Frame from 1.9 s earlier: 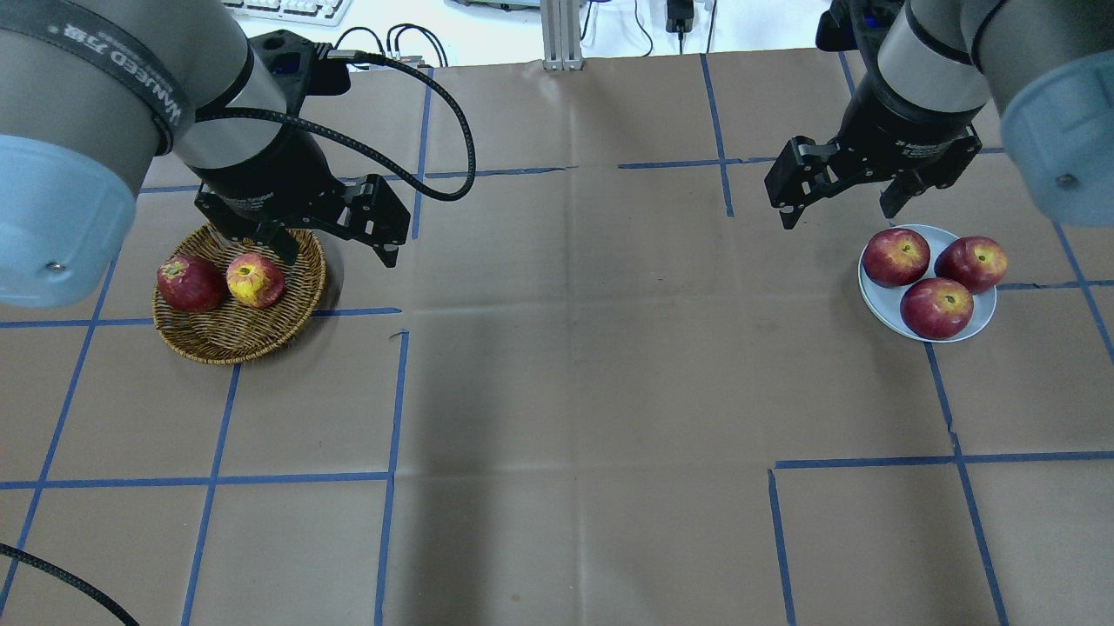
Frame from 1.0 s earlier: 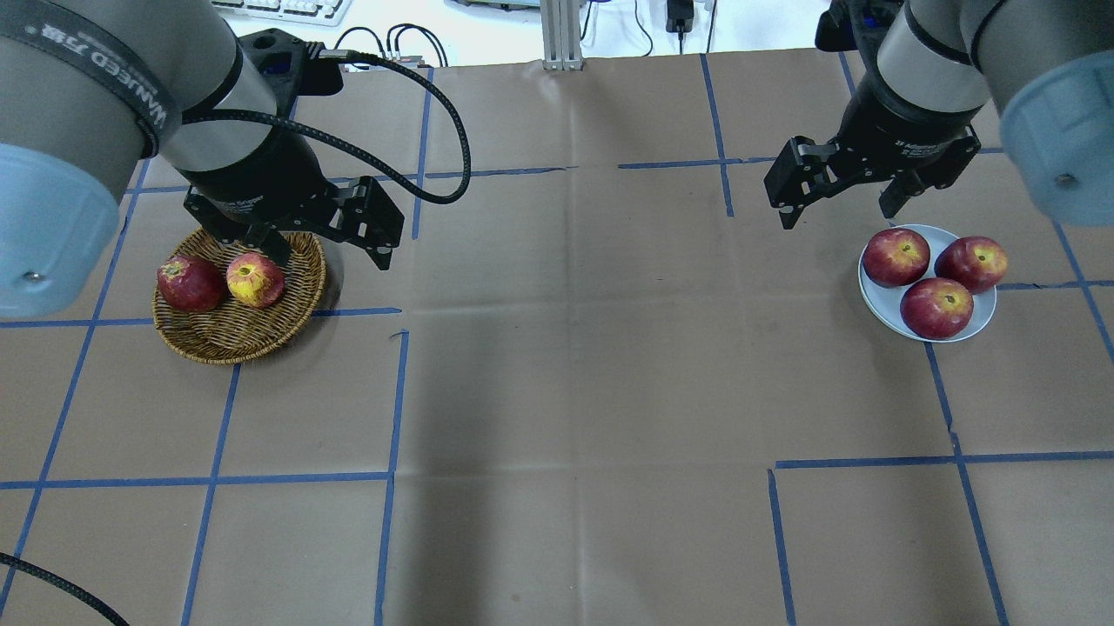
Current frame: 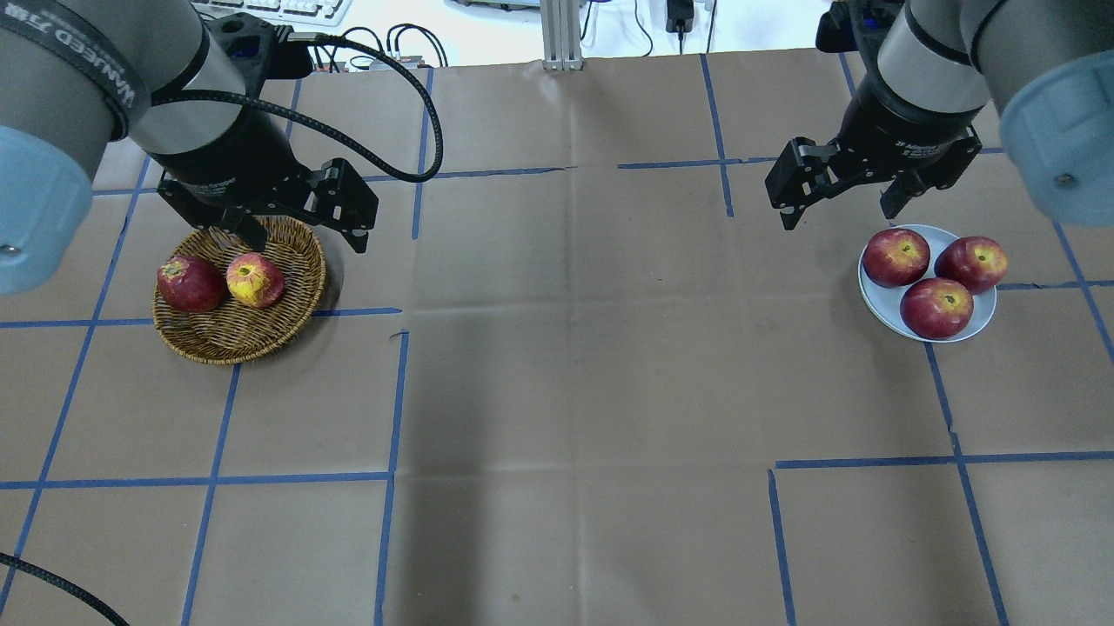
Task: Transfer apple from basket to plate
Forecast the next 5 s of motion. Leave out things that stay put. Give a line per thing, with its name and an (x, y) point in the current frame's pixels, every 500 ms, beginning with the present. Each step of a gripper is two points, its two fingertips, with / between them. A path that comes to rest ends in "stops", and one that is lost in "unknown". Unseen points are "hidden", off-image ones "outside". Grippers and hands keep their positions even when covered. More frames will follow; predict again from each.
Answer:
red-yellow apple: (254, 280) (254, 280) (254, 280) (254, 280) (254, 280) (253, 281) (251, 282) (249, 268) (301, 248) (451, 286) (548, 314)
robot's left gripper: (270, 244)/(361, 245) (261, 242)/(345, 243) (241, 231)/(309, 243) (226, 233)/(281, 253) (232, 246)/(280, 271) (231, 267)/(276, 291) (240, 277)/(282, 299) (244, 268)/(271, 281) (288, 244)/(321, 251) (444, 282)/(482, 282) (539, 325)/(575, 324)

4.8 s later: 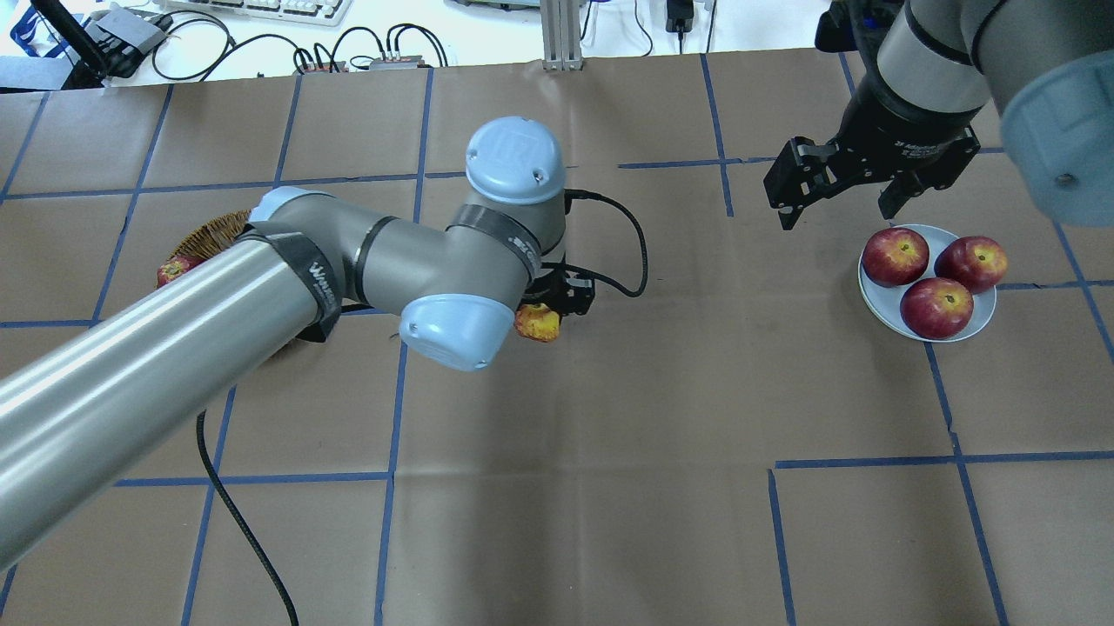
red-yellow apple: (538, 317) (564, 309) (579, 301) (573, 294) stops
robot's left gripper: (516, 317)/(553, 317) (555, 319)/(589, 318) (561, 300)/(594, 301) (555, 295)/(588, 298) (545, 299)/(594, 304) (535, 287)/(595, 292) (470, 255)/(543, 265) (303, 250)/(389, 259) (287, 246)/(378, 251) (299, 273)/(385, 283) (295, 296)/(381, 309)
robot's right gripper: (788, 220)/(880, 211) (788, 220)/(880, 211) (788, 220)/(880, 211) (788, 220)/(880, 211) (788, 220)/(880, 211) (788, 220)/(880, 211) (788, 220)/(880, 210) (787, 216)/(879, 208) (694, 195)/(784, 193) (567, 214)/(645, 215) (535, 249)/(604, 247)

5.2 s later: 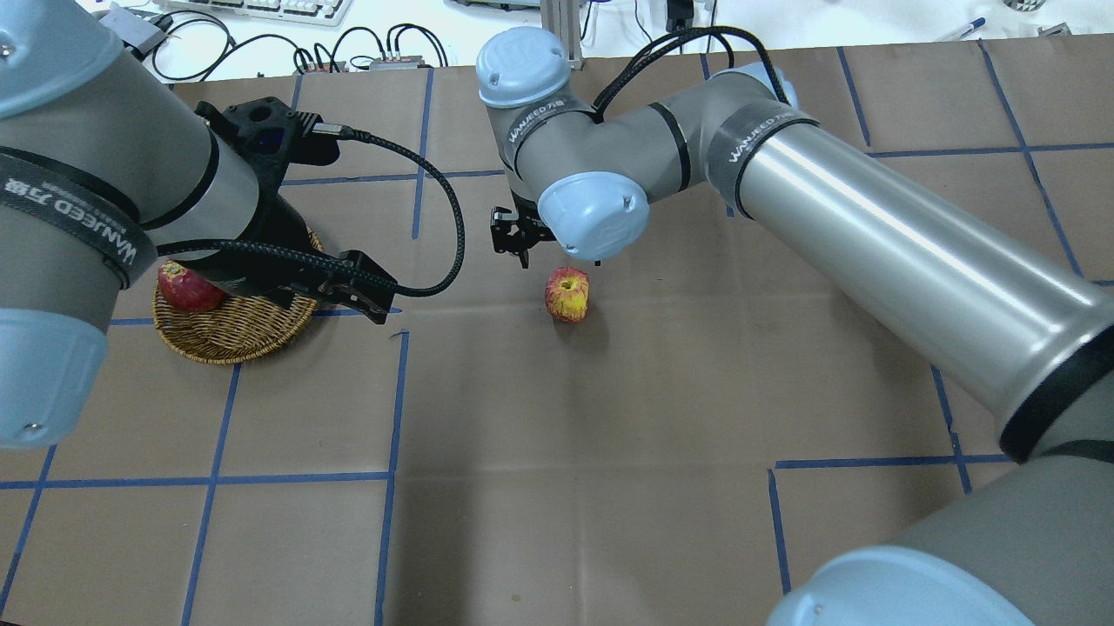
red-yellow apple: (567, 296) (567, 296) (569, 297) (585, 276) (632, 239) (768, 221) (905, 204) (970, 224) (972, 253) (964, 255) (957, 252)
robot's left gripper: (296, 300)/(382, 313) (298, 293)/(382, 305) (280, 230)/(368, 243) (274, 212)/(362, 226) (276, 222)/(362, 236) (287, 233)/(371, 247) (280, 256)/(365, 270) stops
robot's right gripper: (532, 259)/(598, 258) (539, 285)/(600, 284) (542, 298)/(600, 298) (556, 291)/(590, 291) (612, 234)/(651, 235) (772, 186)/(814, 183) (901, 198)/(942, 190) (950, 231)/(987, 222) (945, 261)/(981, 253) (943, 263)/(990, 252) (955, 224)/(1025, 207)

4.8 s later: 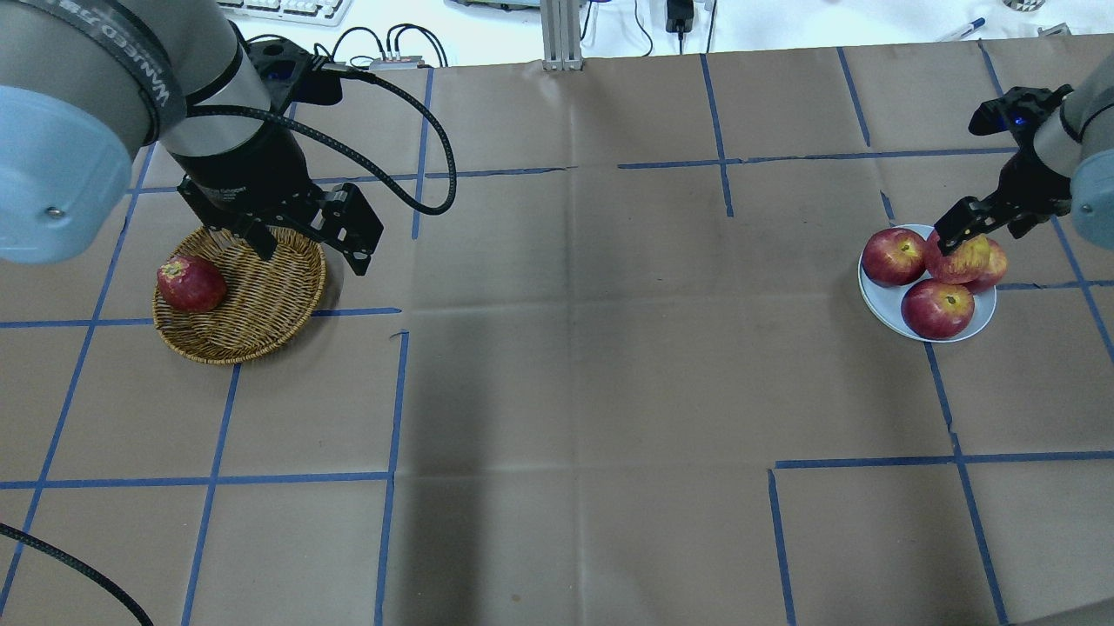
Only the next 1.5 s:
robot's right gripper: (947, 245)/(1014, 229) (946, 202)/(1021, 186) (867, 216)/(956, 207) (787, 232)/(881, 223)

